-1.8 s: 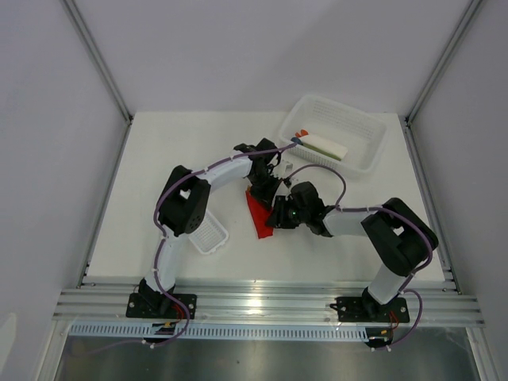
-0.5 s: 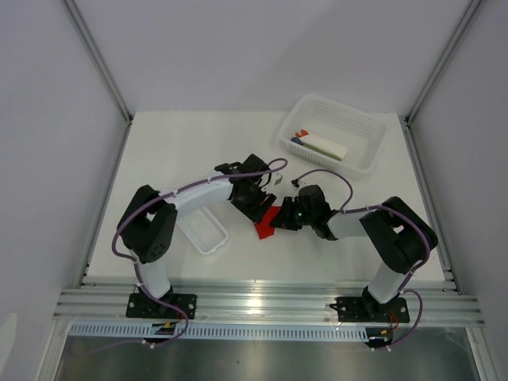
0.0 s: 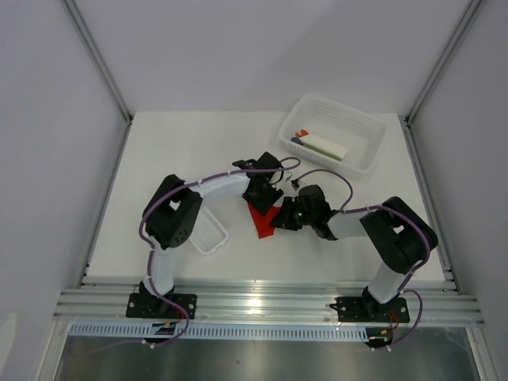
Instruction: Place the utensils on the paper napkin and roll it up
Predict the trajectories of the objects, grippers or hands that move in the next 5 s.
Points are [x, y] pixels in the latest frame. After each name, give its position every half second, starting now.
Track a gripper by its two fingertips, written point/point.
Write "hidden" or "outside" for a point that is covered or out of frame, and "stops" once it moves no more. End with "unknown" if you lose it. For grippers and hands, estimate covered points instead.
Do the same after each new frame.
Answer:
robot's right gripper: [270, 224]/[272, 224] [279, 220]/[284, 220] [263, 231]/[263, 231] [262, 234]/[262, 234] [263, 235]/[263, 235] [265, 230]/[265, 230] [273, 226]/[274, 226] [268, 226]/[276, 226] [267, 224]/[270, 225] [271, 224]/[271, 224] [273, 223]/[273, 223]

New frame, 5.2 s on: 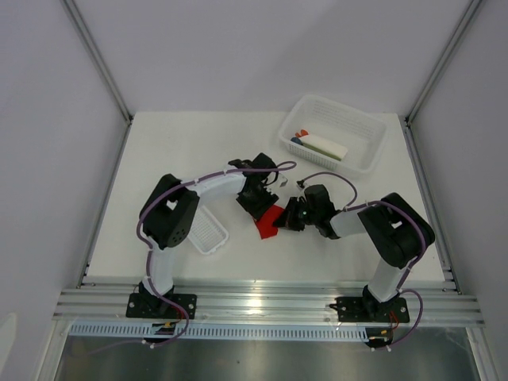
robot's left gripper: [249, 211]/[259, 221] [250, 212]/[260, 221] [250, 212]/[260, 221] [245, 201]/[258, 213] [239, 191]/[253, 203] [238, 196]/[252, 206] [245, 213]/[259, 220] [250, 215]/[264, 222] [252, 214]/[264, 220] stops
robot's right gripper: [273, 223]/[273, 223] [267, 220]/[272, 222] [268, 222]/[268, 222] [270, 218]/[270, 218] [272, 213]/[272, 213] [273, 211]/[273, 211] [276, 222]/[276, 222] [272, 219]/[279, 221] [270, 217]/[276, 218] [266, 214]/[273, 216] [269, 216]/[269, 216]

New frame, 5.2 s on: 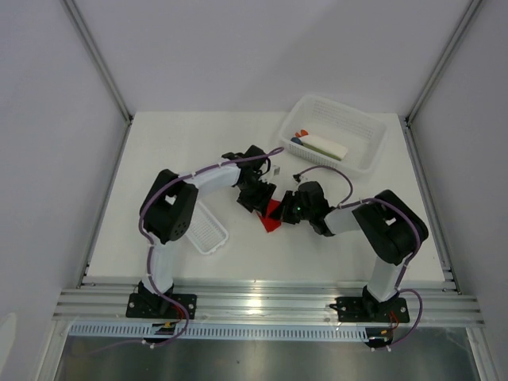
red napkin roll with orange utensils: [266, 206] [268, 205] [269, 202] [270, 196] [271, 163] [271, 131] [269, 106] [265, 100] [263, 102] [261, 105] [261, 106]
robot's left gripper: [253, 211]/[264, 217] [232, 200]/[246, 206] [229, 198]/[243, 204] [228, 198]/[243, 204] [228, 179]/[244, 186] [236, 138]/[252, 153] [242, 117]/[256, 138] [259, 112]/[269, 128] [264, 115]/[269, 126] [265, 115]/[269, 123] [267, 120]/[268, 122]
robot's right gripper: [271, 215]/[271, 215] [276, 214]/[276, 214] [276, 209]/[276, 209] [275, 203]/[275, 203] [275, 174]/[275, 174] [278, 140]/[278, 140] [275, 128]/[275, 128] [271, 123]/[271, 123] [269, 125]/[269, 125] [267, 127]/[267, 127] [266, 128]/[266, 128]

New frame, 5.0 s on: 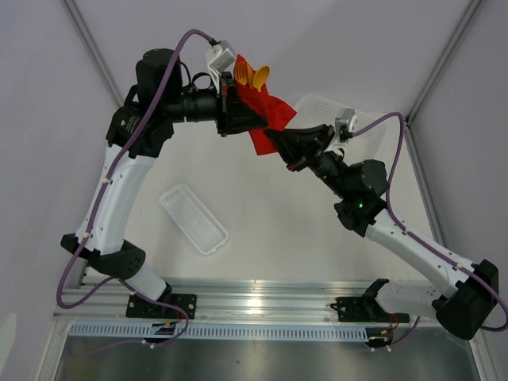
red napkin roll with orange utensils: [261, 106] [261, 111] [261, 120] [255, 117] [253, 118] [251, 126] [251, 132] [253, 134] [254, 135] [254, 134] [259, 130]
robot's left gripper: [267, 121]/[268, 122] [266, 124]/[266, 125] [264, 132]/[264, 133] [257, 125]/[258, 127] [255, 126]/[256, 128] [258, 137]/[259, 138] [262, 145]/[262, 147] [262, 148]/[263, 150] [263, 150]/[263, 152] [263, 149]/[263, 151] [259, 132]/[264, 156]
robot's right gripper: [266, 128]/[266, 128] [264, 133]/[267, 130] [283, 128]/[287, 124] [290, 130]/[296, 126] [261, 138]/[265, 131] [255, 142]/[260, 134] [253, 152]/[257, 140] [253, 163]/[255, 150] [250, 164]/[251, 162] [250, 165]/[250, 163] [253, 161]/[253, 161]

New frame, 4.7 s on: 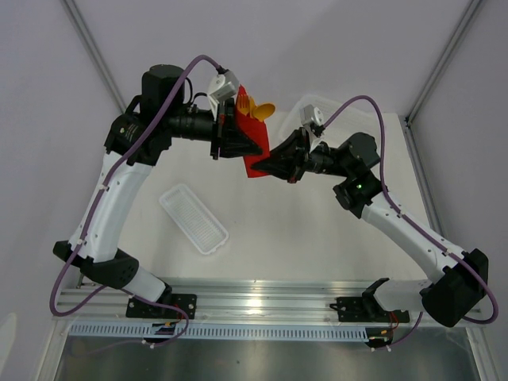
red napkin roll with orange utensils: [254, 133] [263, 126] [267, 123] [260, 123] [259, 119] stops
robot's left gripper: [263, 148]/[263, 151] [252, 123]/[261, 152] [258, 127]/[258, 161] [272, 132]/[269, 160] [272, 140]/[272, 149] [272, 141]/[272, 144] [272, 138]/[273, 141] [272, 138]/[272, 140] [272, 139]/[272, 142] [271, 140]/[271, 142] [268, 132]/[271, 150]
robot's right gripper: [251, 164]/[251, 164] [258, 157]/[258, 157] [261, 152]/[261, 152] [253, 153]/[253, 153] [252, 151]/[252, 151] [252, 150]/[252, 150] [253, 157]/[255, 141] [257, 156]/[259, 134] [252, 159]/[252, 148] [250, 153]/[250, 153] [250, 154]/[250, 154]

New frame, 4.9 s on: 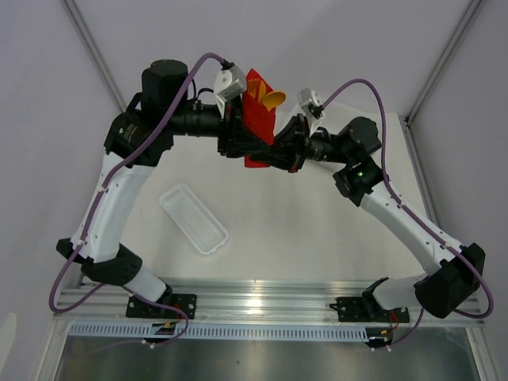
red napkin roll with orange utensils: [259, 119] [270, 110] [308, 88] [324, 95] [330, 116] [334, 129] [333, 133] [314, 144] [327, 130] [325, 144] [326, 149]
large white plastic basket: [333, 136] [333, 136] [333, 136] [333, 136] [333, 136] [333, 136] [332, 136] [324, 142] stops
green napkin roll with blue utensils: hidden [316, 149] [316, 149] [316, 149] [316, 149] [316, 149] [315, 150] [306, 154] stops
robot's left gripper: [269, 134]/[271, 148] [258, 121]/[267, 151] [228, 125]/[247, 149] [224, 136]/[242, 149] [214, 151]/[232, 161] [210, 155]/[229, 163] [208, 154]/[226, 163] [208, 157]/[226, 165] [208, 159]/[226, 167] stops
robot's right gripper: [250, 154]/[250, 154] [258, 146]/[258, 146] [300, 115]/[300, 115] [321, 115]/[321, 115] [325, 136]/[325, 136] [331, 147]/[331, 147] [337, 156]/[337, 156] [319, 168]/[319, 168] [331, 148]/[331, 148] [328, 164]/[328, 164] [328, 170]/[328, 170]

